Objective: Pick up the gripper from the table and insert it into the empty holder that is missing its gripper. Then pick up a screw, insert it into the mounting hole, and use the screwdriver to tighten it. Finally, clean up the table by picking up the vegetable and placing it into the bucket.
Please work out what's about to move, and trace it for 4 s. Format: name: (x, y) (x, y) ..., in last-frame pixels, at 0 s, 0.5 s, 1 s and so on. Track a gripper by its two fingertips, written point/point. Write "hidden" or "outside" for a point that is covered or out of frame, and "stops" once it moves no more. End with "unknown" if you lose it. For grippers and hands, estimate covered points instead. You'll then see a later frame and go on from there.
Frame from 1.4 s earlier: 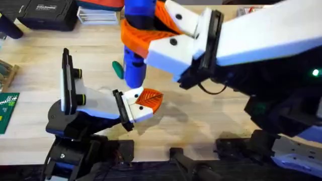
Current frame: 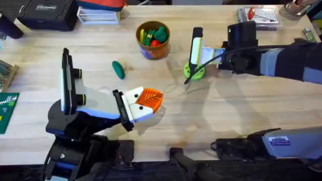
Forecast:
green toy cucumber: (118, 70) (118, 70) (118, 70) (118, 70) hidden (118, 70) (118, 70) (114, 59) (128, 35)
left gripper: (163, 94)/(163, 96) (163, 94)/(163, 96) (157, 83)/(166, 100) (137, 69)/(159, 88) (98, 49)/(134, 50) (107, 64)/(133, 62) (112, 68)/(126, 66) (109, 58)/(119, 57) (123, 34)/(133, 33)
right gripper: (219, 58)/(219, 48) (215, 71)/(221, 44) (208, 78)/(226, 52) (202, 81)/(227, 56) (199, 78)/(225, 54) (194, 81)/(219, 57) (192, 82)/(218, 59) stops

